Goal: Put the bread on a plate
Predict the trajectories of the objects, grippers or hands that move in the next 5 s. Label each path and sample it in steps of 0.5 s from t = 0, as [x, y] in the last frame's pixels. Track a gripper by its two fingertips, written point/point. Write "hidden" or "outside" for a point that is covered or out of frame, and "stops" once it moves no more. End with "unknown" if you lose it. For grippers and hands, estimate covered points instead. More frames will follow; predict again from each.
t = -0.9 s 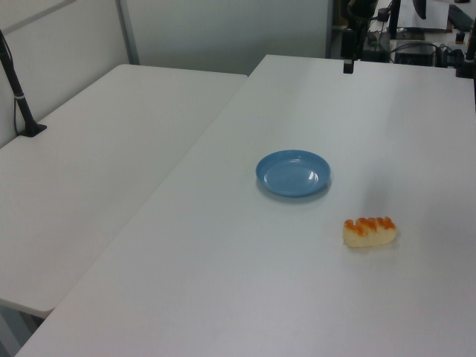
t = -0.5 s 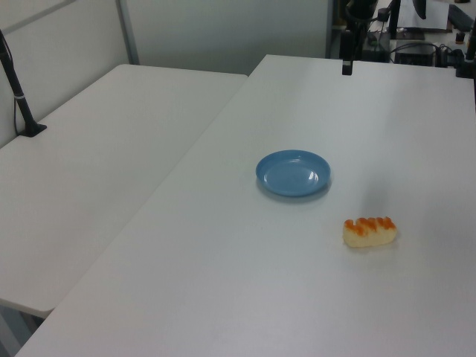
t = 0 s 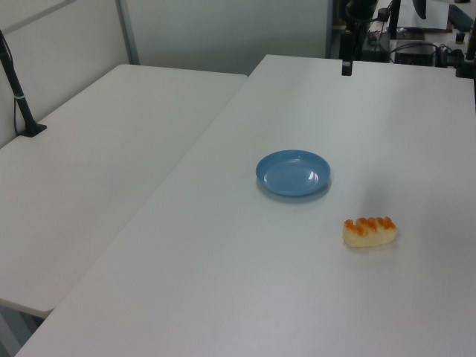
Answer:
bread roll with orange topping: [370, 232] [370, 232] [370, 232] [370, 232] [370, 232] [370, 231] [350, 200] [324, 177] [300, 167] [290, 169] [284, 171]
gripper: [356, 62]/[347, 76] [364, 89]/[360, 105] [373, 138]/[377, 156] [373, 177]/[382, 198] [369, 218]/[378, 245] [372, 228]/[377, 245] [357, 205]/[358, 216] [331, 175]/[330, 186] [304, 170]/[301, 180] [296, 169]/[291, 180] [292, 155]/[283, 176]

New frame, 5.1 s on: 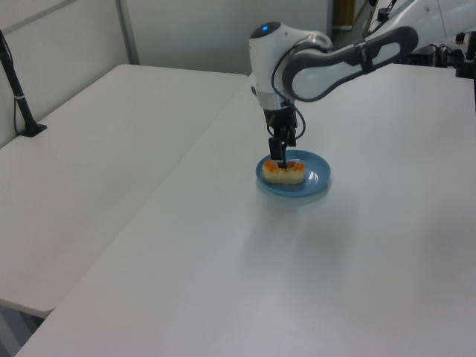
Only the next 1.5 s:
gripper: [292, 149]/[283, 169] [304, 112]/[294, 132] [322, 88]/[310, 107] [343, 55]/[329, 69]

